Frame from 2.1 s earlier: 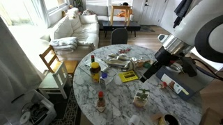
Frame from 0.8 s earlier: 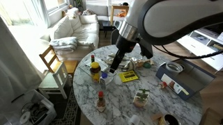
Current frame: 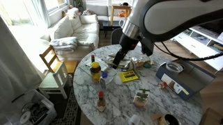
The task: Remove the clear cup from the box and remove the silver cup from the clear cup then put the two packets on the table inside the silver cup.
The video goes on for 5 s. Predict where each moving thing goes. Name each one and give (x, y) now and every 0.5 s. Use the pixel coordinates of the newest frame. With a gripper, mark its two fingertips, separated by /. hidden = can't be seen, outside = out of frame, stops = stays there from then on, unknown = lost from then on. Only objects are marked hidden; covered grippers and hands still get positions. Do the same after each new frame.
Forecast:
clear plastic cup: (174, 70) (174, 70) (174, 70) (174, 70) (174, 70) (174, 70) (174, 70) (173, 69) (171, 68) (169, 62) (161, 58)
silver cup: (174, 69) (174, 69) (174, 69) (174, 69) (174, 69) (174, 69) (174, 69) (173, 68) (171, 67) (169, 61) (161, 58)
gripper: (120, 60)/(114, 68) (149, 52)/(143, 56) (182, 60)/(172, 62) (186, 62)/(176, 64) (192, 63)/(181, 64) (189, 64)/(179, 64) (184, 65)/(180, 66) (180, 65)/(180, 66) (179, 63)/(178, 63) (178, 52)/(178, 52) (167, 47)/(167, 47)

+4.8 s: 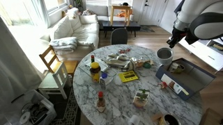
clear plastic cup: (164, 57) (156, 61) (149, 64) (151, 64) hidden hidden (155, 49) (158, 48) (157, 49) (156, 55) hidden
silver cup: (164, 56) (155, 60) (149, 64) (150, 64) hidden hidden (155, 51) (157, 51) (156, 52) (155, 57) hidden
gripper: (172, 47)/(171, 47) (161, 52)/(160, 52) (154, 57)/(153, 57) (154, 55)/(154, 55) (151, 55)/(151, 56) (150, 53)/(150, 54) (150, 50)/(150, 51) (151, 52)/(151, 52) (150, 50)/(150, 51) (152, 54)/(152, 54) (149, 60)/(149, 61)

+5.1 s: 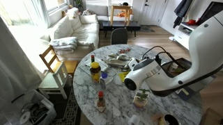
clear plastic cup: hidden hidden hidden hidden hidden (147, 77) (147, 76) (147, 75) (146, 72) (144, 68) (146, 71)
silver cup: hidden hidden hidden hidden hidden (146, 78) (146, 77) (146, 76) (145, 73) (144, 69) (143, 73)
gripper: (149, 61)/(149, 62) (147, 65)/(147, 66) (147, 67)/(147, 69) (148, 60)/(146, 69) (147, 61)/(145, 73) (146, 65)/(144, 76) (146, 69)/(145, 74) (146, 72)/(146, 72) (147, 67)/(146, 68) (146, 61)/(145, 62) (144, 67)/(144, 67)

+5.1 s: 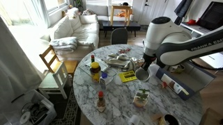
silver cup: (143, 75) (141, 77) (139, 77) (138, 78) stops
white pouch with green cap: (142, 96) (142, 96) (142, 96) (142, 96) (142, 96) (142, 96) (142, 96) (142, 96) (143, 93) (145, 83) (147, 74)
gripper: (146, 69)/(146, 70) (145, 71)/(145, 71) (144, 71)/(143, 71) (142, 73)/(142, 73) (143, 71)/(139, 72) (142, 74)/(139, 80) (143, 76)/(140, 84) (143, 81)/(142, 89) (144, 87)/(144, 93) (145, 88)/(145, 90) (151, 72)/(152, 74)

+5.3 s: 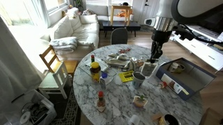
white pouch with green cap: (148, 68) (145, 69) (142, 70) (140, 73) (139, 75) (139, 77) (139, 77) hidden (139, 77) stops
orange and purple pouch: (140, 102) (140, 102) (140, 102) (140, 102) (140, 102) (140, 102) (140, 102) (140, 102) (145, 96) (148, 80) (150, 64)
gripper: (152, 61)/(152, 62) (147, 60)/(147, 62) (145, 63)/(145, 65) (143, 63)/(143, 66) (138, 66)/(138, 73) (140, 83)/(143, 93) (142, 91)/(144, 101) (140, 96)/(140, 100) (143, 90)/(143, 90) (151, 65)/(152, 65) (149, 56)/(149, 56)

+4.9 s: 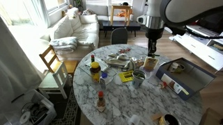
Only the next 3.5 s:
orange and purple pouch: (150, 64) (145, 66) (144, 67) (142, 70) (140, 73) (139, 76) stops
gripper: (150, 56)/(150, 56) (143, 58)/(143, 58) (143, 60)/(143, 60) (141, 62)/(141, 62) (139, 66)/(139, 66) (137, 70)/(137, 71) (136, 73)/(136, 73) (136, 67)/(136, 71)

